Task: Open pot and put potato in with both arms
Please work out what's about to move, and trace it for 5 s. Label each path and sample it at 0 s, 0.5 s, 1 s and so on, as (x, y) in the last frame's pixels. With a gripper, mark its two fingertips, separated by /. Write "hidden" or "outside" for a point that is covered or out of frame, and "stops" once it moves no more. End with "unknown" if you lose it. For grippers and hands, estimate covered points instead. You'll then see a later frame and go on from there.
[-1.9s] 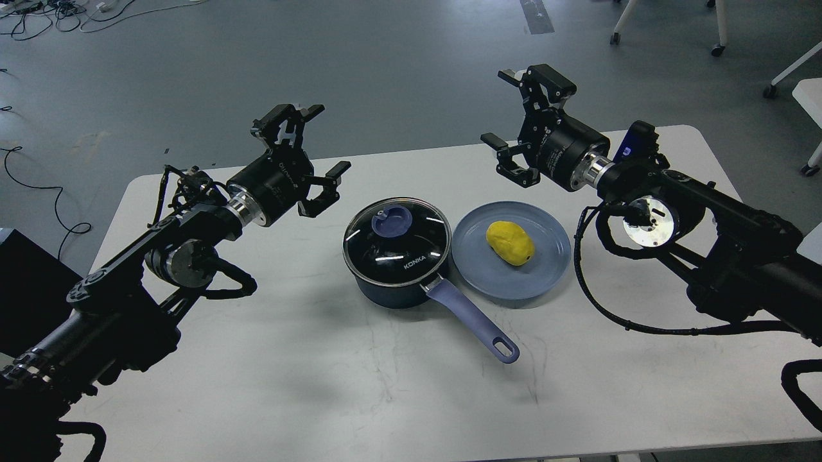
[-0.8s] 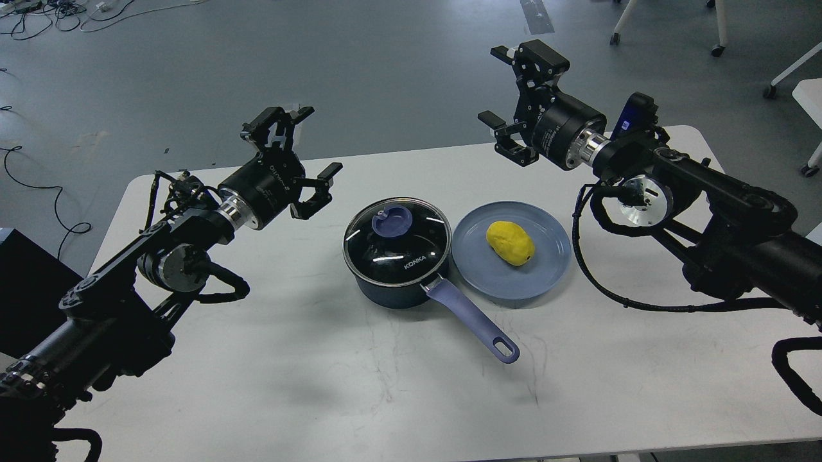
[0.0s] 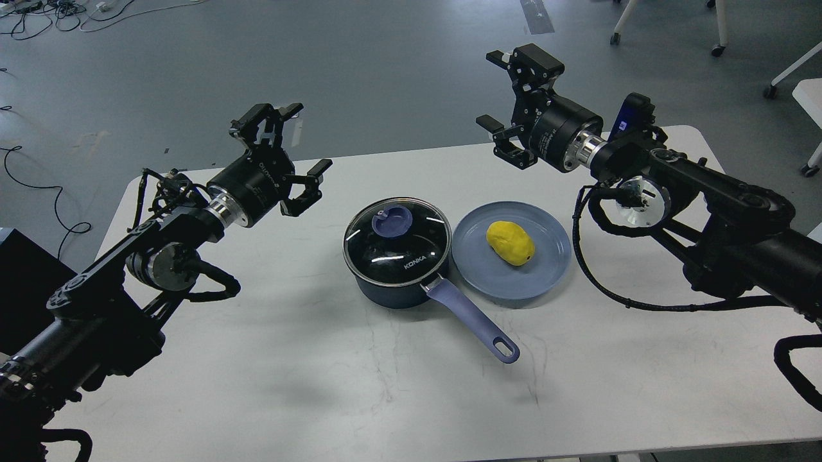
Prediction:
glass pot lid with blue knob: (397, 240) (397, 240) (397, 240) (397, 240) (397, 240) (397, 240) (397, 240) (398, 240) (402, 241) (409, 236) (414, 232)
robot's left gripper: (298, 104)/(328, 155) (303, 50)/(308, 92) (396, 140)/(360, 116) (424, 229)/(393, 184) (420, 236)/(389, 195) (417, 248)/(387, 209) (412, 242)/(380, 207) (417, 246)/(395, 219) (417, 240)/(404, 225) (424, 233)/(411, 217) (429, 231)/(417, 214)
robot's right gripper: (486, 55)/(475, 115) (490, 53)/(479, 113) (528, 46)/(509, 106) (566, 46)/(542, 104) (582, 43)/(558, 101) (591, 46)/(567, 103) (603, 47)/(579, 105) (606, 53)/(582, 110) stops

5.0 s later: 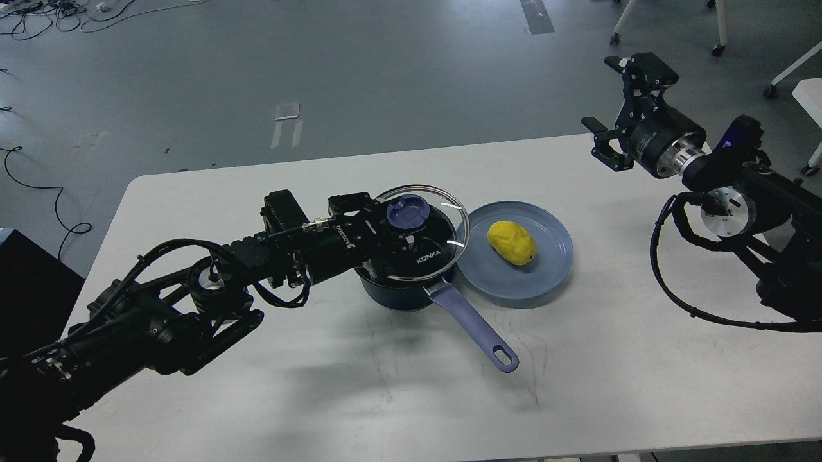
glass pot lid with blue knob: (414, 232) (419, 227) (416, 219) (321, 200) (263, 243) (268, 274) (271, 282) stops
robot's left gripper: (429, 231)/(416, 214) (431, 225)/(419, 207) (432, 219)/(419, 200) (330, 180)/(315, 166) (263, 245)/(246, 237) (280, 265)/(264, 259) (289, 288)/(260, 276) (291, 273)/(253, 262) (254, 213)/(214, 200) (209, 36)/(202, 73) (261, 10)/(285, 76)
robot's right gripper: (605, 59)/(582, 115) (606, 60)/(583, 116) (603, 63)/(580, 119) (606, 65)/(584, 121) (595, 69)/(574, 124) (596, 70)/(575, 124) (597, 67)/(575, 122) (597, 68)/(576, 123) (597, 68)/(575, 123) (595, 66)/(574, 121) (569, 70)/(552, 126)

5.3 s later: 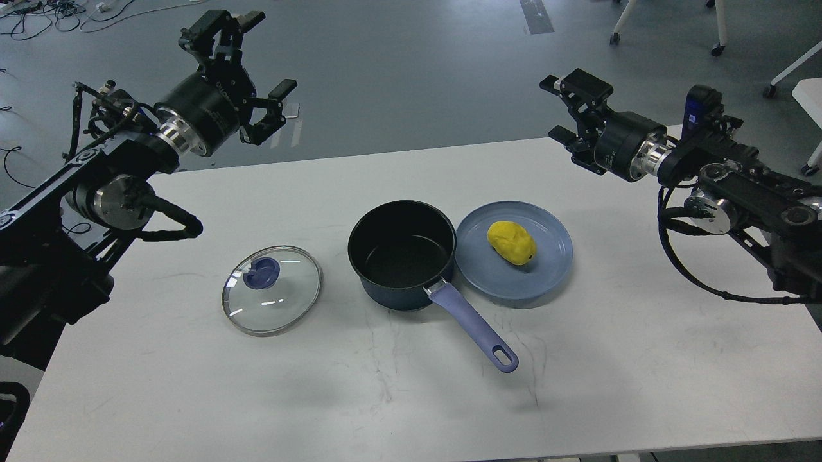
yellow potato: (511, 243) (511, 243) (511, 243) (511, 242) (508, 241) (502, 233) (489, 189) (421, 143) (391, 184) (389, 252) (389, 240)
robot's left gripper: (259, 11)/(291, 74) (256, 35)/(292, 94) (249, 43)/(286, 100) (219, 42)/(259, 100) (212, 40)/(254, 99) (205, 40)/(247, 99) (210, 42)/(251, 101) (219, 43)/(259, 102) (216, 42)/(256, 101) (213, 40)/(254, 99) (206, 32)/(250, 89)
robot's right gripper: (541, 82)/(547, 129) (502, 189)/(538, 180) (502, 224)/(537, 208) (492, 246)/(524, 229) (495, 246)/(515, 235) (489, 246)/(490, 245) (489, 188)/(489, 188) (421, 116)/(421, 116) (381, 220)/(398, 196) (360, 220)/(393, 188) (395, 1)/(413, 52)

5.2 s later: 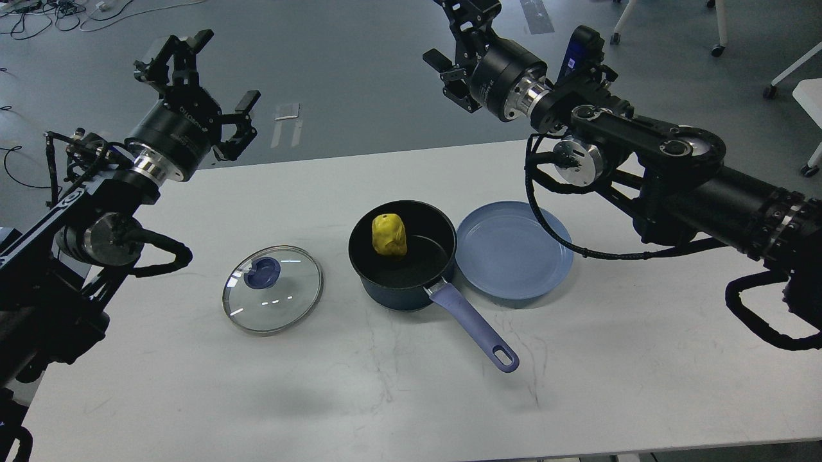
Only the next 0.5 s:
robot's left gripper: (210, 35)/(256, 89) (221, 57)/(264, 108)
robot's right gripper: outside/(423, 56) (461, 39)/(453, 98)

